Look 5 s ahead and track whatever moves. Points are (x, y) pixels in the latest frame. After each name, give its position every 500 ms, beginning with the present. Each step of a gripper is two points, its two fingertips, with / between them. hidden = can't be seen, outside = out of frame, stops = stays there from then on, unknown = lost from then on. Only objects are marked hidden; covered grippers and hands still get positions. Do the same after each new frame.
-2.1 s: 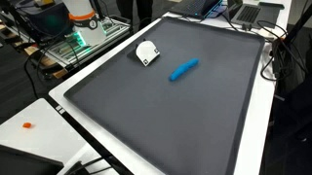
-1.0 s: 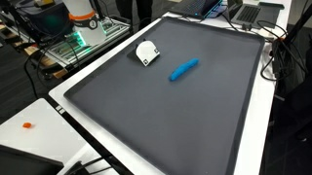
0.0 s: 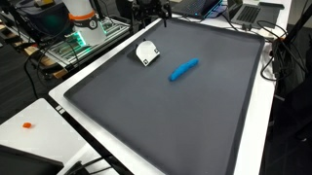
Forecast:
white dough scraper: (147, 52) (147, 52) (147, 52) (147, 52) (147, 52) (147, 52) (147, 52) (148, 52) (149, 52) (150, 51) (153, 48)
gripper: (145, 28)/(164, 26) (144, 35)/(161, 38) (140, 36)/(157, 40) (138, 39)/(155, 43) (140, 42)/(157, 46) (141, 46)/(157, 50) (143, 47)/(159, 51) (145, 49)/(159, 52) (150, 52)/(154, 53) (152, 52)/(153, 53) (155, 48)/(155, 48)

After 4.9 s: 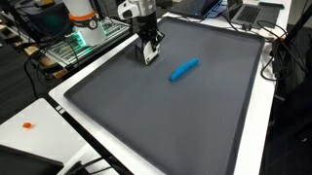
white dough scraper: (151, 51) (159, 39) (166, 27) (182, 29) (192, 33) (196, 36) (196, 36) (196, 40) (198, 46) (198, 51) (198, 53)
gripper: (154, 51)/(154, 51) (156, 38)/(157, 38) (166, 27)/(167, 27) (180, 29)/(180, 29) (189, 35)/(189, 35) (192, 38)/(193, 38) (193, 38)/(193, 38) (193, 42)/(193, 42) (194, 48)/(195, 48) (195, 52)/(195, 52) (195, 55)/(195, 54)

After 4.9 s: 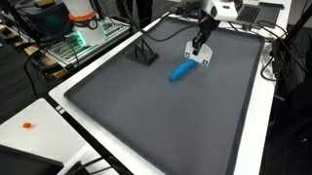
white dough scraper: (198, 53) (198, 55) (197, 57) (196, 57) (194, 54) (190, 50) (191, 45) (192, 44) (193, 47) (193, 51) (193, 56)
gripper: (195, 55)/(195, 54) (195, 56)/(195, 56) (194, 59)/(195, 58) (194, 58)/(194, 58) (191, 55)/(191, 55) (187, 52)/(187, 51) (188, 46)/(188, 46) (190, 45)/(190, 44) (188, 48)/(188, 48) (188, 54)/(189, 53) (190, 58)/(190, 57)

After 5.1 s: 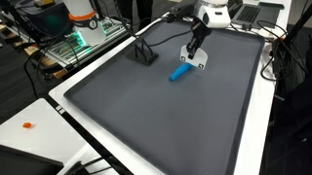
white dough scraper: (194, 57) (193, 59) (192, 60) (192, 60) (190, 59) (188, 58) (186, 56) (184, 54) (185, 51) stops
gripper: (190, 58)/(191, 58) (190, 60)/(190, 60) (189, 61)/(190, 61) (189, 62)/(189, 61) (187, 61)/(188, 61) (185, 59)/(185, 59) (183, 57)/(184, 57) (181, 56)/(181, 55) (182, 52)/(182, 52) (183, 50)/(183, 50) (181, 53)/(181, 53)

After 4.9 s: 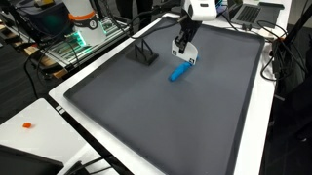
white dough scraper: (184, 52) (184, 54) (186, 57) (185, 59) (184, 60) (183, 60) (181, 59) (179, 58) (180, 55) (181, 56) (183, 58)
gripper: (181, 53)/(182, 52) (181, 56)/(182, 55) (182, 59)/(183, 58) (182, 60)/(183, 60) (181, 61)/(182, 61) (180, 62)/(180, 61) (179, 60)/(179, 60) (176, 59)/(176, 59) (177, 56)/(177, 56) (177, 57)/(178, 56) (180, 59)/(180, 59)

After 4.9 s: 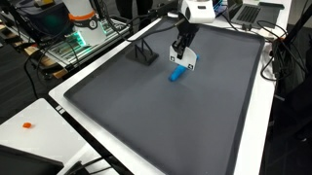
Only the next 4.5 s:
white dough scraper: (183, 57) (183, 61) (183, 64) (181, 66) (178, 66) (171, 64) (171, 61) (173, 51) (165, 46) (156, 41)
gripper: (179, 59)/(180, 58) (180, 63)/(180, 62) (180, 66)/(180, 65) (178, 67)/(178, 67) (176, 68)/(176, 67) (168, 65)/(169, 65) (168, 61)/(168, 61) (170, 51)/(170, 51) (163, 42)/(164, 42) (157, 40)/(158, 40)

